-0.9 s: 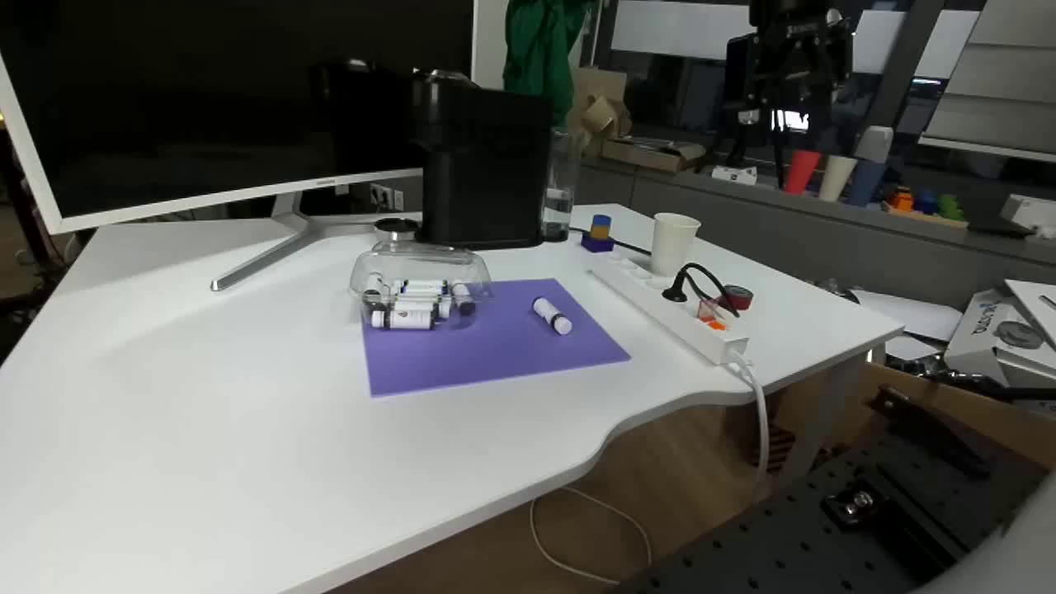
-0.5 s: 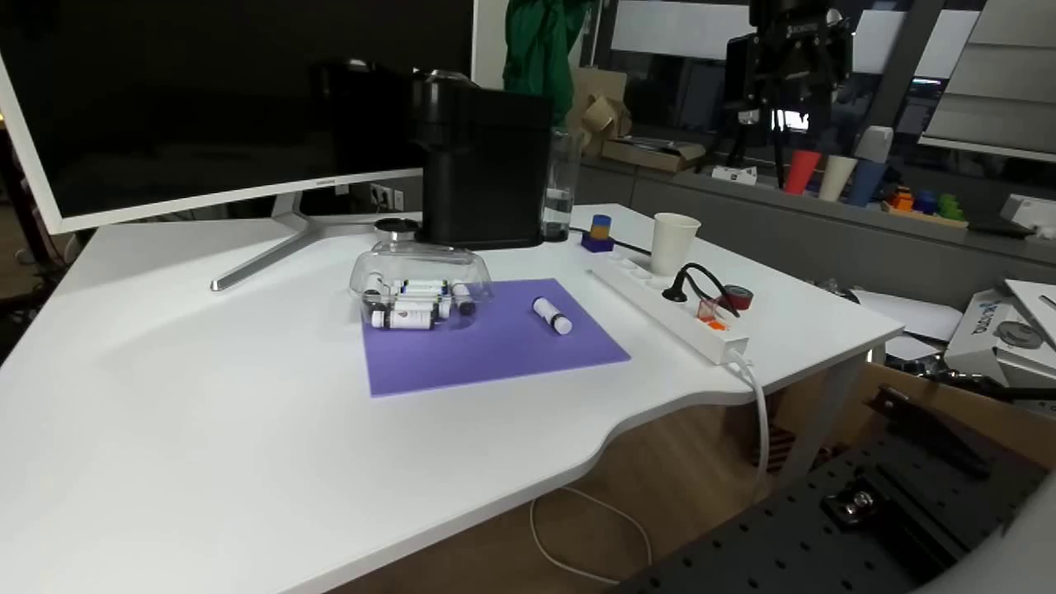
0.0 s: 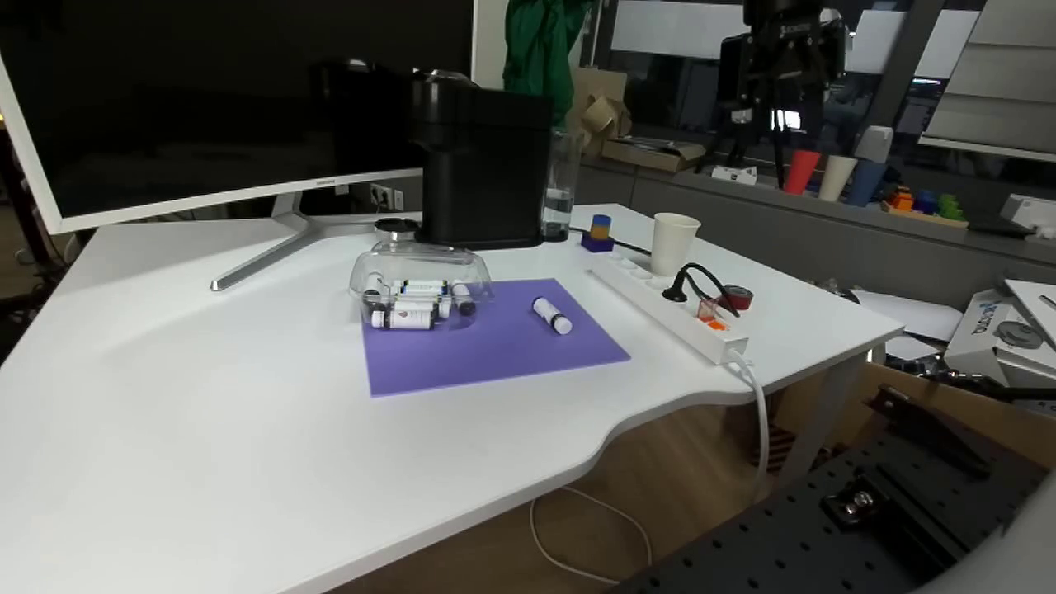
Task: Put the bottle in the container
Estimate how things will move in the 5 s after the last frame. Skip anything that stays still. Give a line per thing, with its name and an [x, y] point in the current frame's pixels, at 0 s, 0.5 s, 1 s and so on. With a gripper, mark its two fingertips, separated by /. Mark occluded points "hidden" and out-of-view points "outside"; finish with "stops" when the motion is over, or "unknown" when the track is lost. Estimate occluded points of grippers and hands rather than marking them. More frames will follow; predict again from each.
small white bottle with dark bands: [551, 315] [551, 315] [551, 315] [551, 315] [551, 315] [551, 315] [548, 307] [512, 268] [469, 260] [437, 276] [424, 295]
robot gripper: [752, 144]/[808, 144] [630, 170]/[682, 161] [563, 250]/[612, 237] [545, 286]/[593, 271] [541, 310]/[588, 293] [544, 326]/[577, 315] [543, 317]/[560, 311] [507, 278]/[522, 273] [463, 269]/[480, 265] [431, 280]/[453, 273] [417, 289]/[447, 279]

